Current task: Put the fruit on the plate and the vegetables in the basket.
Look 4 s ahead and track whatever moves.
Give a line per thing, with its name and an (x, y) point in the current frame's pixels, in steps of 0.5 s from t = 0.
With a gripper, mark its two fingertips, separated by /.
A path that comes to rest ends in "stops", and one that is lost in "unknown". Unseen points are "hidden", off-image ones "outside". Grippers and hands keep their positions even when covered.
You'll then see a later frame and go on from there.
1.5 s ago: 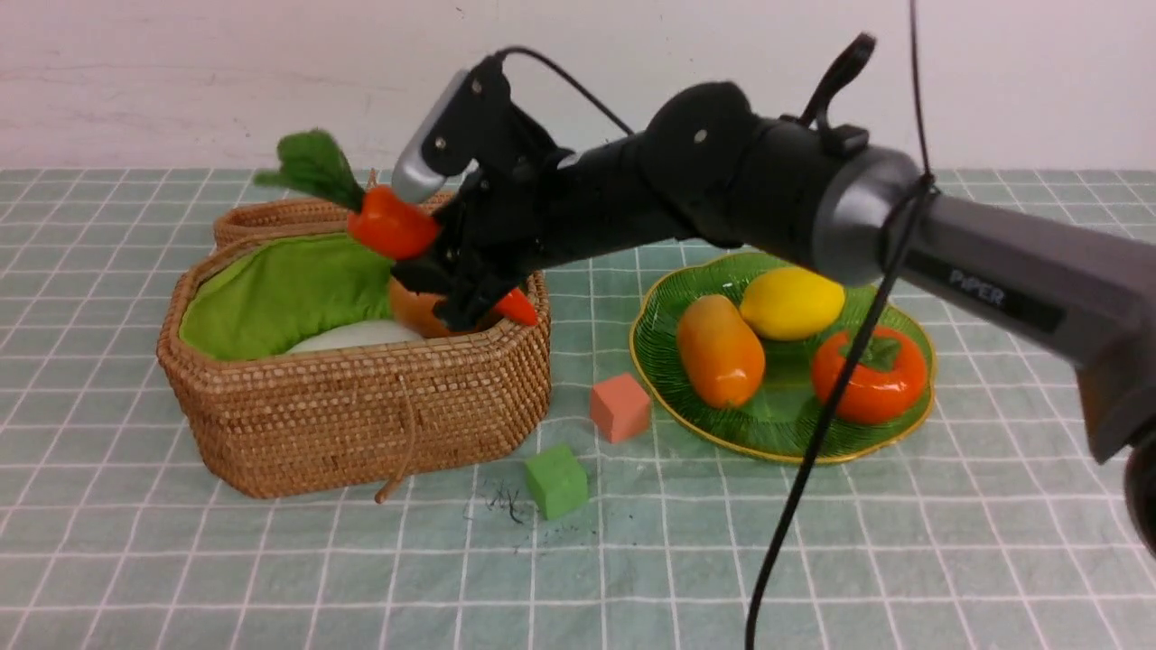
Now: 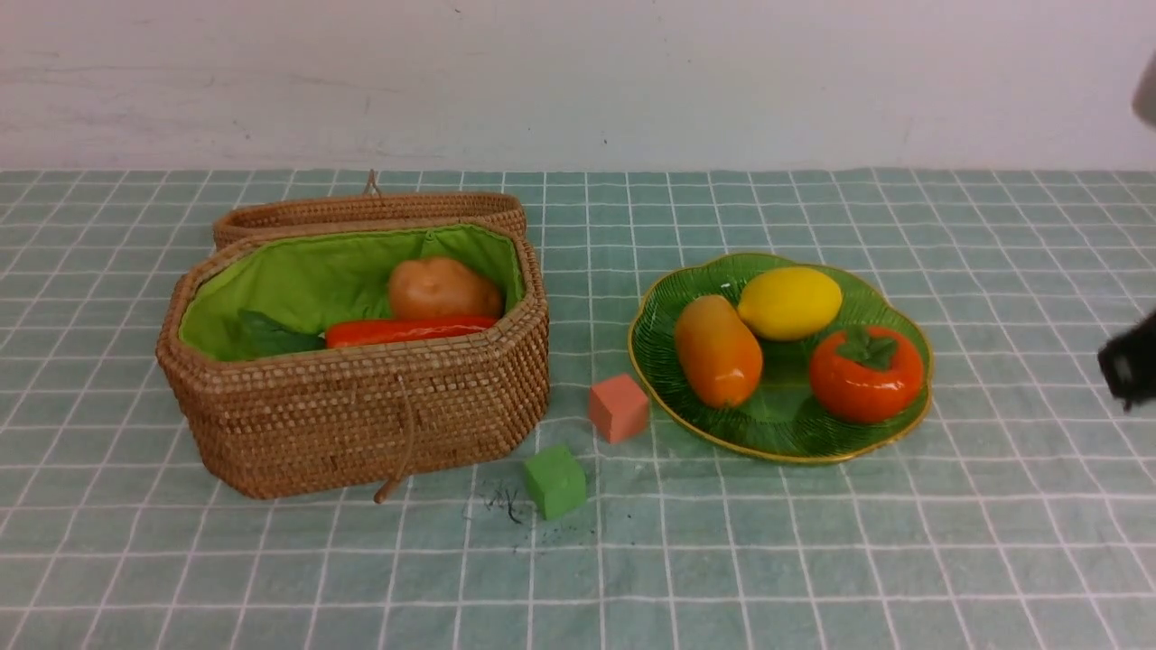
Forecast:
robot's right gripper: (1108, 365)/(1108, 365) outside outside outside outside stops

